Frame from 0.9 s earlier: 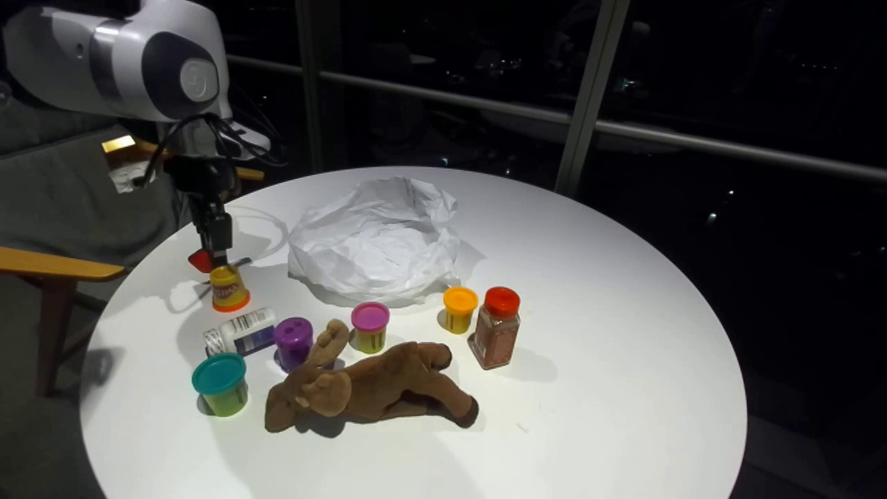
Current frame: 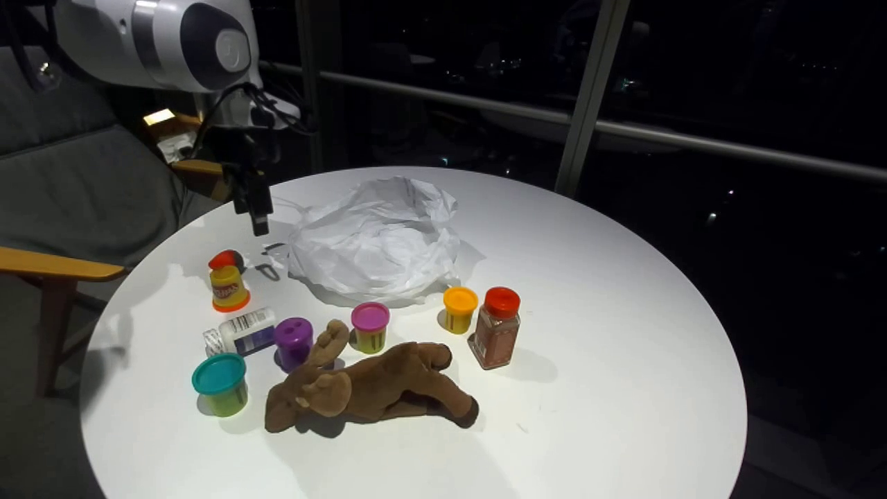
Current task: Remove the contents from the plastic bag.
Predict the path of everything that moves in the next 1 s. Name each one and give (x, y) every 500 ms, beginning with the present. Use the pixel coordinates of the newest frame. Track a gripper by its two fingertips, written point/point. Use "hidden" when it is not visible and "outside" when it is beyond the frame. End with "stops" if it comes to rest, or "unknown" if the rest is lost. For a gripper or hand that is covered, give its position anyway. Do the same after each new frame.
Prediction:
gripper: (262, 232)/(244, 212) (300, 173)/(273, 159) (275, 140)/(230, 121)

